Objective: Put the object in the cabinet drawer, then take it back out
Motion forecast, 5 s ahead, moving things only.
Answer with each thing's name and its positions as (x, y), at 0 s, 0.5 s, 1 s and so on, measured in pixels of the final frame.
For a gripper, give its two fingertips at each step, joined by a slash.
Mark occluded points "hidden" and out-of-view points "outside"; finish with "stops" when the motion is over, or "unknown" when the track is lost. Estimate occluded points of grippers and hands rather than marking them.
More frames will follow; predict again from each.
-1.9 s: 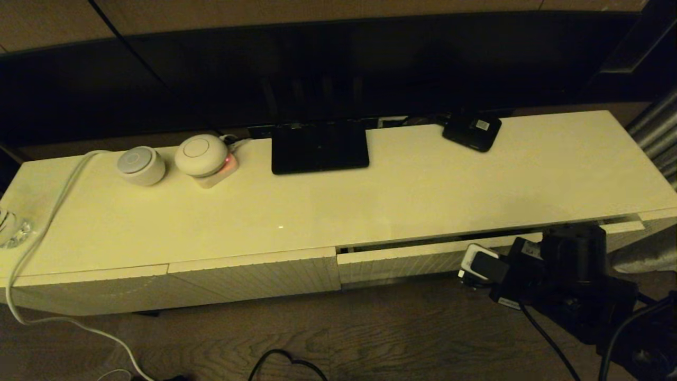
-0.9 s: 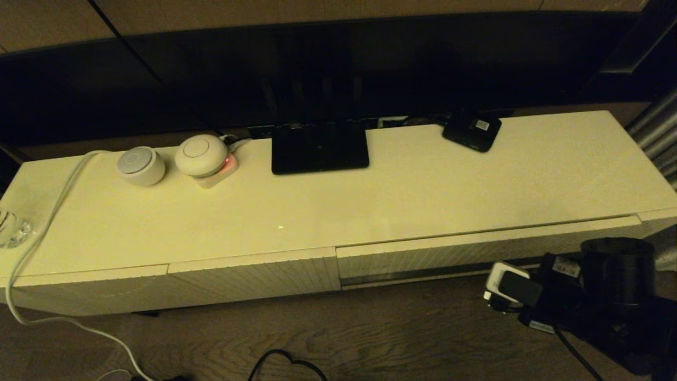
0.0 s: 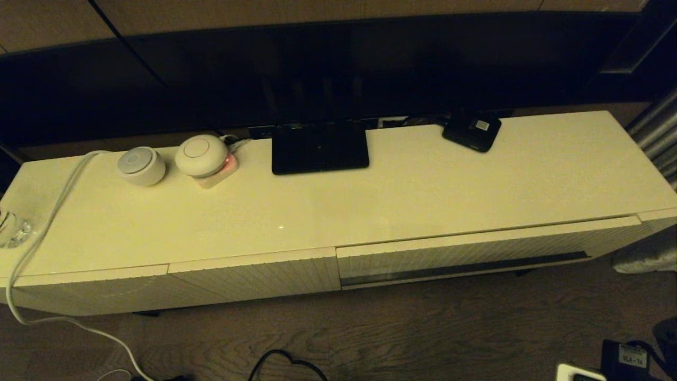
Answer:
robot's right gripper: (558, 369)/(559, 367) outside outside outside outside/(513, 356) outside/(505, 340) outside/(494, 326) (496, 367)/(488, 310) (488, 355)/(481, 300) (485, 346)/(480, 293) (480, 350)/(474, 297)

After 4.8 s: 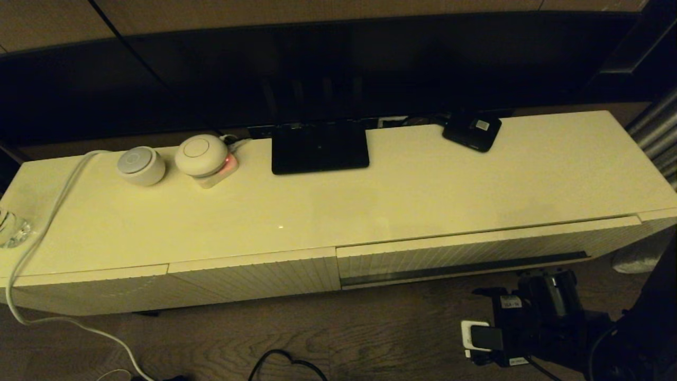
robot's right gripper: (480, 348)/(475, 294) (474, 346)/(470, 293) (470, 344)/(465, 292) (463, 335)/(459, 285) (459, 332)/(456, 283) (458, 331)/(456, 282) (459, 332)/(456, 282) (458, 324)/(456, 276) (458, 317)/(457, 270) (461, 316)/(461, 270) (465, 335)/(462, 287)

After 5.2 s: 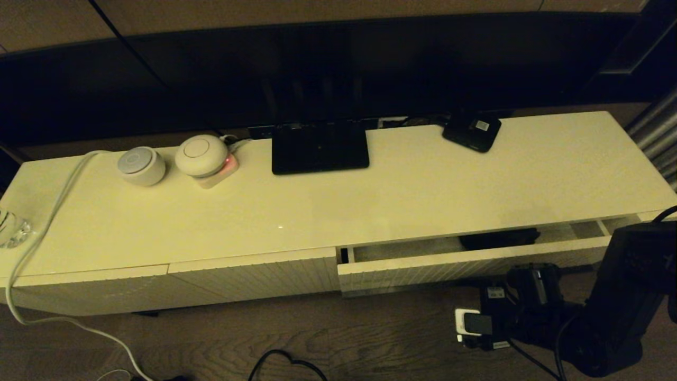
white cabinet drawer: (480, 249) (485, 263) (487, 268) stops
black folding umbrella: (487, 231) (492, 248) (495, 252) stops
robot's right gripper: (466, 345)/(462, 295) (475, 377)/(467, 321) outside/(470, 327) (487, 374)/(481, 340) (514, 376)/(514, 374) outside (625, 380)/(626, 379) (573, 342)/(574, 342) (529, 304)/(530, 304) (519, 291)/(520, 291) (511, 277)/(512, 276)

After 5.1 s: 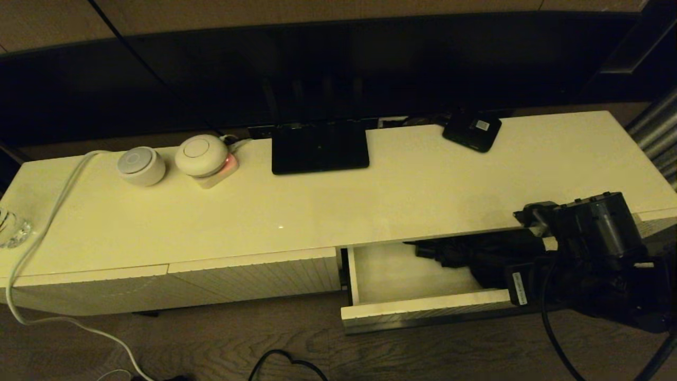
white cabinet drawer: (488, 269) (488, 269) (488, 269) (488, 270) (489, 272) (492, 281) (496, 294) (498, 303) stops
black folding umbrella: (495, 253) (495, 253) (495, 253) (496, 255) (496, 257) (500, 269) (504, 284) (507, 296) stops
robot's right gripper: (508, 274)/(510, 274) (500, 271)/(501, 271) (496, 273)/(497, 273) (495, 281)/(496, 281) (500, 297)/(501, 297) (503, 323)/(504, 323) (513, 348)/(514, 347) (516, 370)/(517, 370) outside outside (523, 330)/(525, 330)

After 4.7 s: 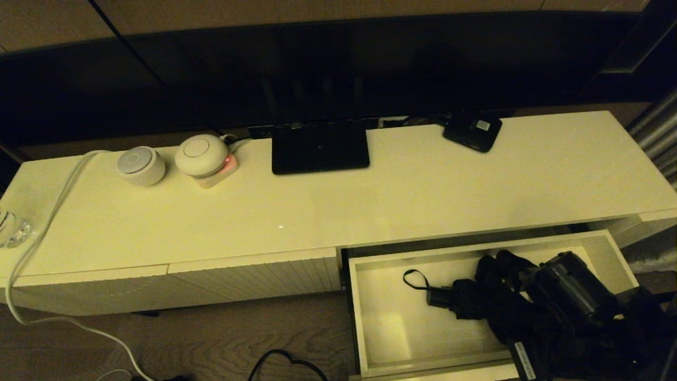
robot's right gripper: (520, 356)/(521, 356) (543, 333)/(544, 332) (572, 322)/(573, 320) (564, 339)/(564, 337) (551, 337)/(551, 335) (552, 340)/(540, 305) (557, 330)/(539, 279) (551, 335)/(531, 279) (539, 331)/(522, 276) (536, 340)/(519, 283) (531, 341)/(516, 286)

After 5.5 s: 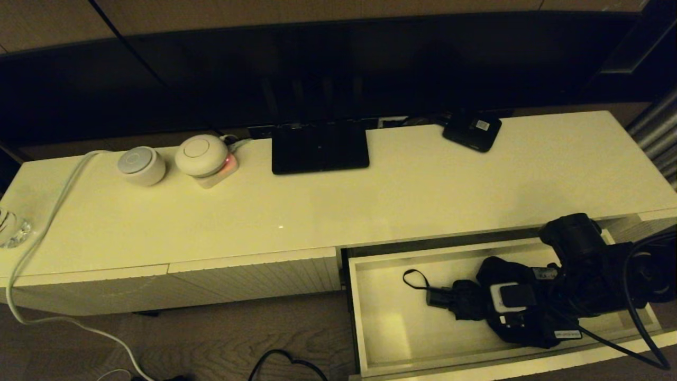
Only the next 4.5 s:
black folding umbrella: (508, 302) (514, 292) (520, 282) (564, 244) (553, 198) (542, 186) (531, 180) (523, 175) stops
robot's right gripper: (524, 325)/(518, 300) (519, 302)/(518, 300) (545, 292)/(545, 289) (592, 262)/(592, 259) (583, 215)/(584, 212) (551, 181)/(552, 178) (536, 193)/(543, 172) (549, 196)/(566, 150) (608, 228)/(611, 223) (649, 360)/(650, 358)

